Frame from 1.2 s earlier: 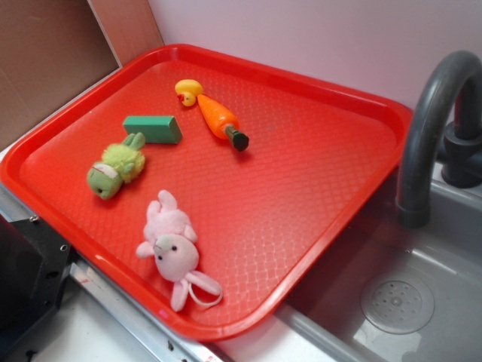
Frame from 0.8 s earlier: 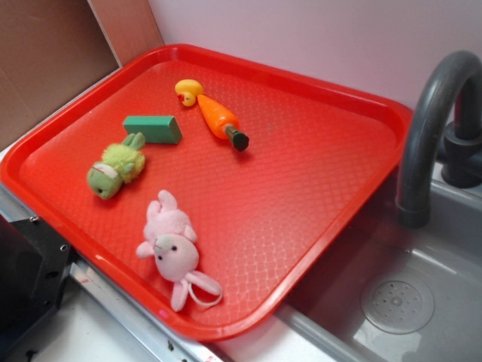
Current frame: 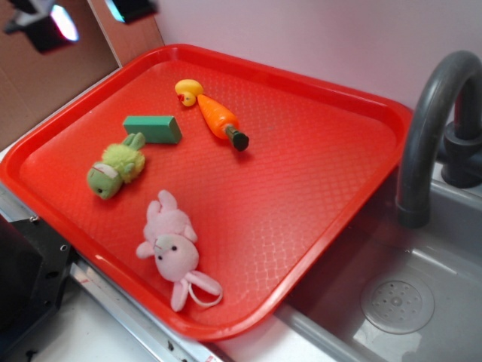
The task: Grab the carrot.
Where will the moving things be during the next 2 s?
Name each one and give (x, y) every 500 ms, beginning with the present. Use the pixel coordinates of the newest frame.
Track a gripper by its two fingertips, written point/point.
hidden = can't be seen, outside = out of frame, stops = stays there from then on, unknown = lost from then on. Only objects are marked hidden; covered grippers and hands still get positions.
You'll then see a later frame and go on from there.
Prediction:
robot's right gripper: (70, 45)/(134, 20) (145, 72)/(197, 41) (183, 97)/(231, 70) (204, 127)/(253, 102) (214, 140)/(257, 120)

